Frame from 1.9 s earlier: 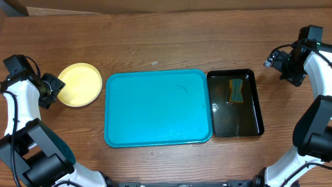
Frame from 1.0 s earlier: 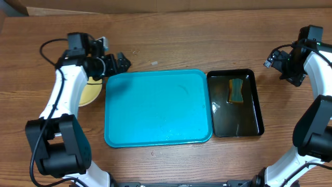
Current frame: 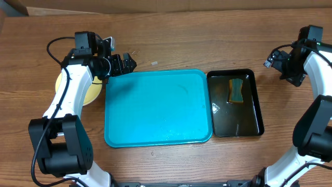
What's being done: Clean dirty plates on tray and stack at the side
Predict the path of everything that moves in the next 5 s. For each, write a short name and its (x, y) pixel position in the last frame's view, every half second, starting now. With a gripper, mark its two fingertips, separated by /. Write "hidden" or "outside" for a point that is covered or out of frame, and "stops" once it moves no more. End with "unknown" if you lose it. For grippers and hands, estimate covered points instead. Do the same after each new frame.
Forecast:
robot's right gripper: (265, 66)/(287, 79) (273, 43)/(299, 56) (276, 56)/(312, 61) (300, 105)/outside (257, 99)/(288, 90) (245, 103)/(272, 97) (240, 108)/(265, 106) (238, 107)/(265, 104) (234, 109)/(263, 100) (238, 108)/(266, 103) (239, 107)/(268, 103)

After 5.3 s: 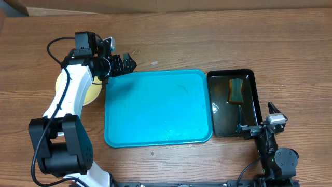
robot's left gripper: (116, 70)/(135, 65) (116, 70)/(135, 65) (123, 70)/(144, 67) (125, 55)/(152, 57) (107, 85)/(134, 86) (103, 86)/(131, 93) (90, 96)/(121, 102) (99, 108)/(126, 110) (96, 109)/(123, 110) stops

